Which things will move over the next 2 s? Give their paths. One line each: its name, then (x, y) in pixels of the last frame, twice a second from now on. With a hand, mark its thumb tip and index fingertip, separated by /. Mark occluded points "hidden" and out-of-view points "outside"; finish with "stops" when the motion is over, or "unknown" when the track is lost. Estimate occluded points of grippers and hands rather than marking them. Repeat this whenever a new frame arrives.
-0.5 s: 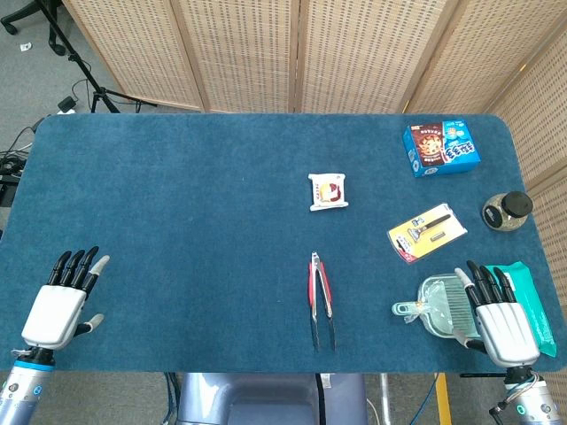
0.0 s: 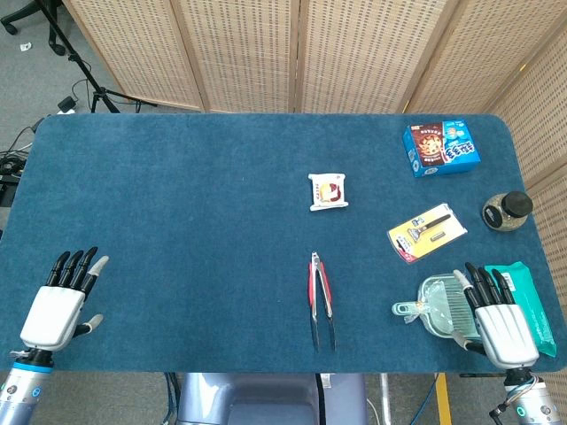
right robot hand: (454, 333)/(455, 271) (450, 333)/(452, 271) (461, 329)/(463, 268) (474, 337)/(470, 288) (456, 350)/(447, 307)

